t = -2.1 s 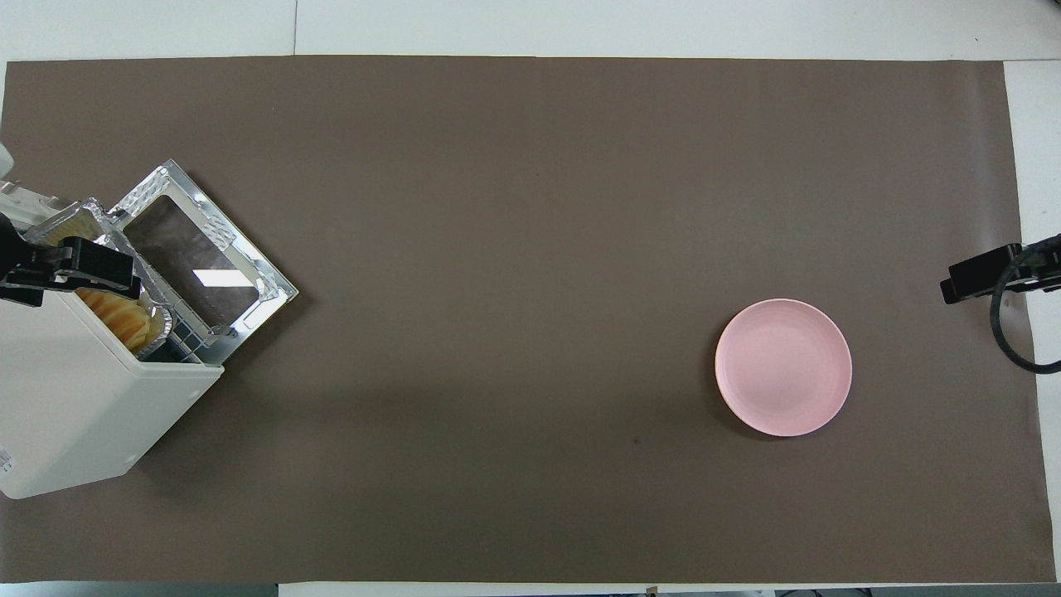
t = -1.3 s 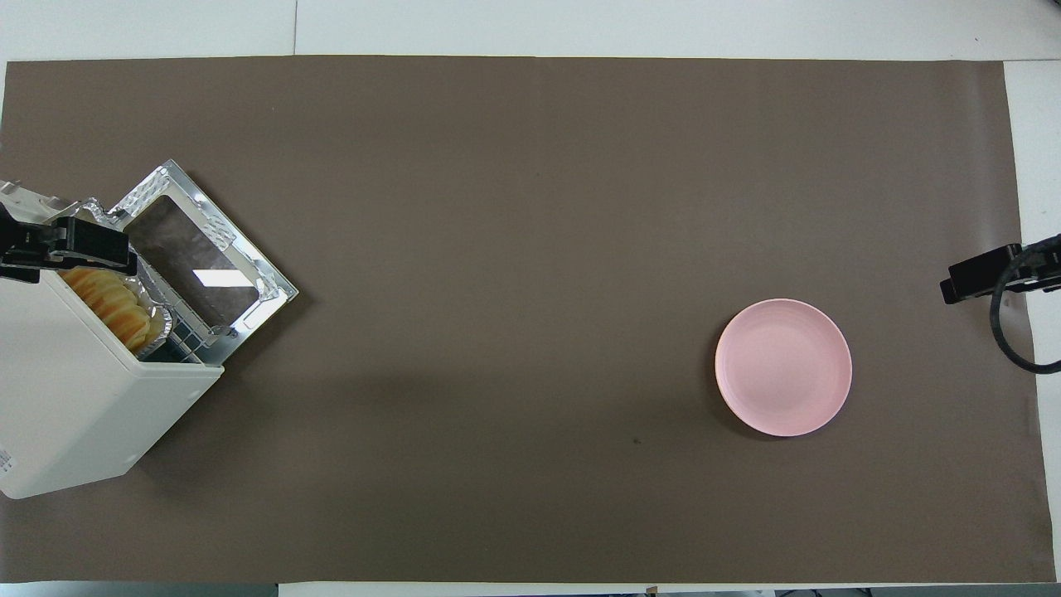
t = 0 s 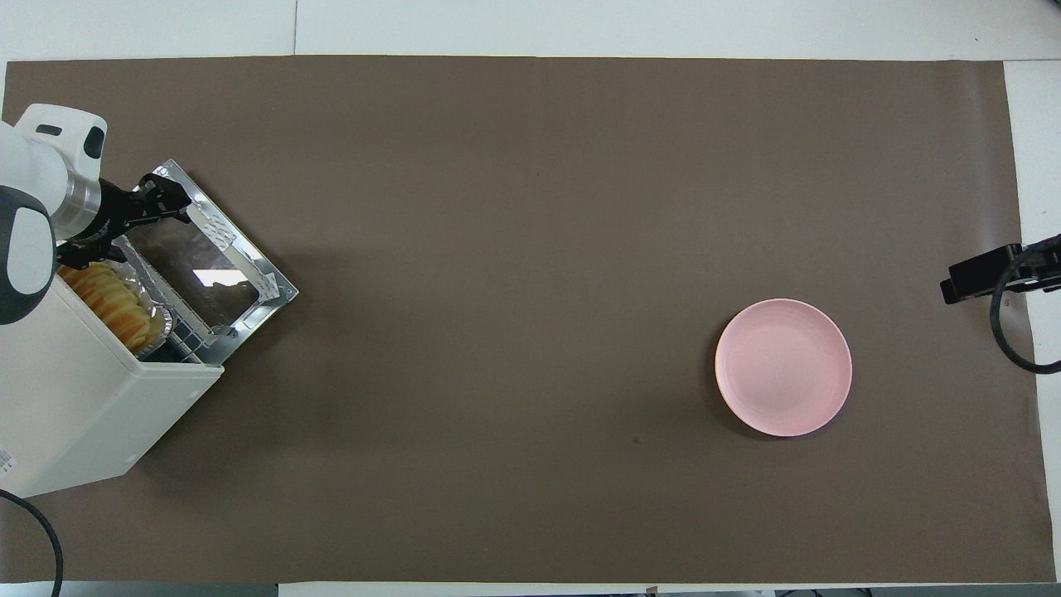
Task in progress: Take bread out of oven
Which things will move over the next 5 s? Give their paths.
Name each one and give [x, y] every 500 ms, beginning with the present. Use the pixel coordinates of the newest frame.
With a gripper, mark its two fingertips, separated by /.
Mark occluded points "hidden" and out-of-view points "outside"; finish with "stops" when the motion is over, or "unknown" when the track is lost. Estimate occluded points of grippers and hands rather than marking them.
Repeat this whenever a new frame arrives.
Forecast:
golden ridged bread: [100, 298] [100, 298] [108, 298] [155, 287] [330, 262] [452, 300] [483, 315] stops
aluminium foil tray: [96, 287] [96, 287] [106, 286] [155, 277] [330, 249] [455, 291] [486, 307] stops
robot's left gripper: [180, 215]/[120, 252] [180, 228]/[125, 265] [177, 244]/[148, 263] [184, 252]/[182, 253] [374, 243]/[373, 243] [506, 300]/[505, 300] [525, 308]/[524, 308] [537, 298]/[507, 300] [397, 197]/[330, 221] [166, 236]/[83, 260] [106, 324]/[11, 340]
robot's right gripper: [1048, 282]/[954, 293] [1048, 282]/[954, 293] [1048, 282]/[954, 293] [1048, 283]/[954, 294] [1047, 283]/[954, 294] [1048, 283]/[955, 294] [1046, 283]/[953, 294] [1026, 282]/[933, 296] [830, 284]/[743, 288] [584, 303]/[519, 294] [568, 283]/[510, 272]

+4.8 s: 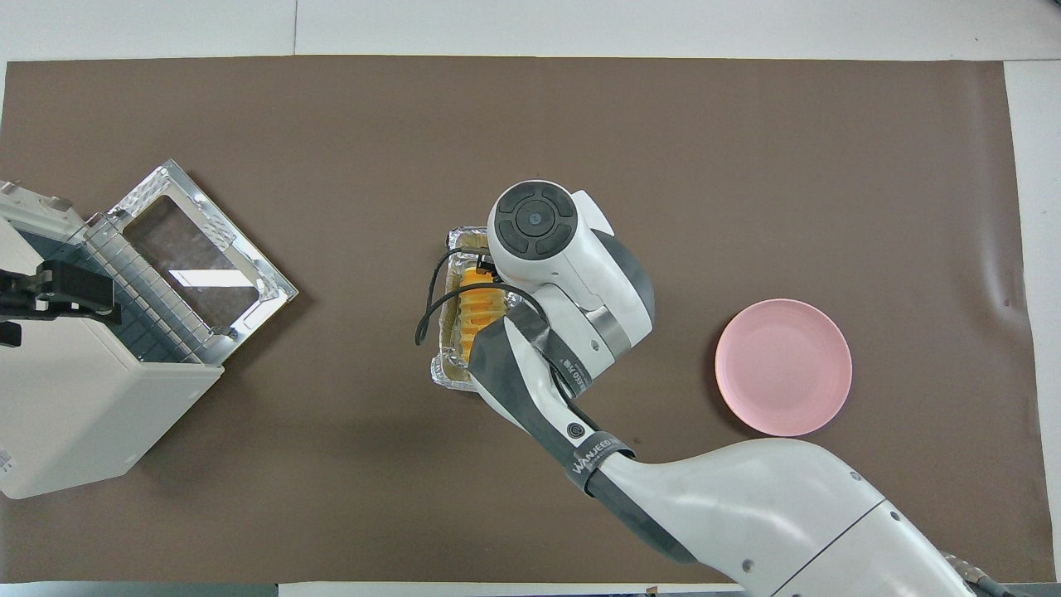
golden ridged bread: [482, 317] [483, 316] [566, 268] [663, 226] [728, 202] [733, 204] [733, 204] [736, 205] [776, 216] [795, 312] [776, 387]
aluminium foil tray: [486, 308] [486, 308] [571, 257] [672, 214] [741, 189] [746, 189] [746, 189] [749, 191] [757, 194] stops
robot's left gripper: [111, 311]/[17, 332] [134, 315]/[43, 326] [143, 307]/[54, 317] [147, 305]/[57, 314] [144, 303]/[54, 313] [153, 295]/[65, 303] [142, 292]/[52, 301] stops
robot's right gripper: [566, 286]/[507, 275] [550, 288]/[523, 283] [571, 252]/[570, 252] [754, 160]/[753, 160] [776, 156]/[775, 156] [793, 162]/[757, 167] [760, 171]/[725, 174] [747, 178]/[731, 179] [782, 190]/[777, 191] [805, 283]/[799, 283] [780, 365]/[776, 365]

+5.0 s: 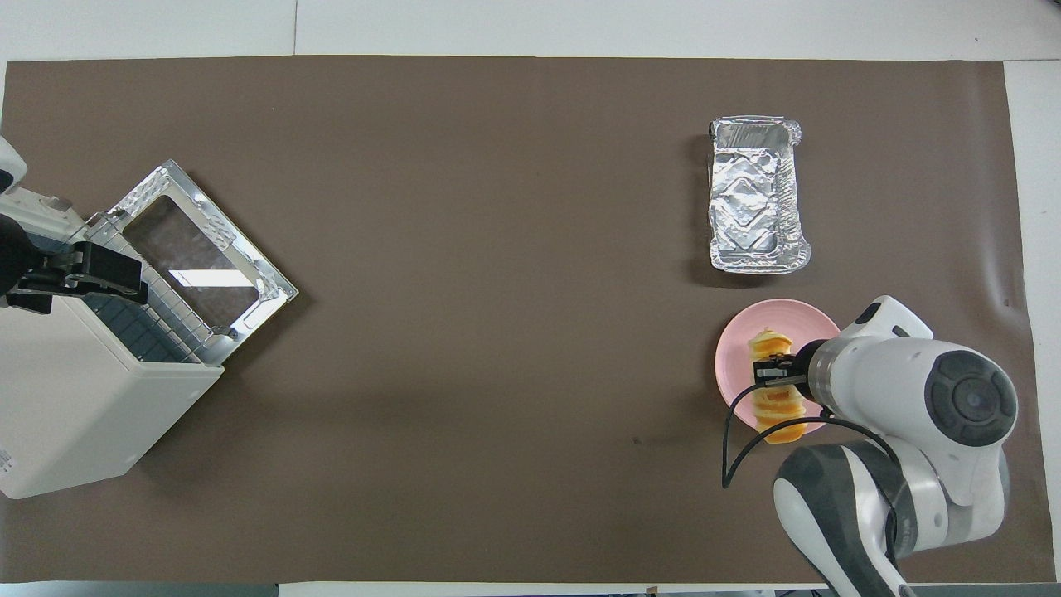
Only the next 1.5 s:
robot's right gripper: [782, 363]/[777, 364] [781, 364]/[764, 365] [895, 305]/[820, 319] [991, 292]/[904, 310]

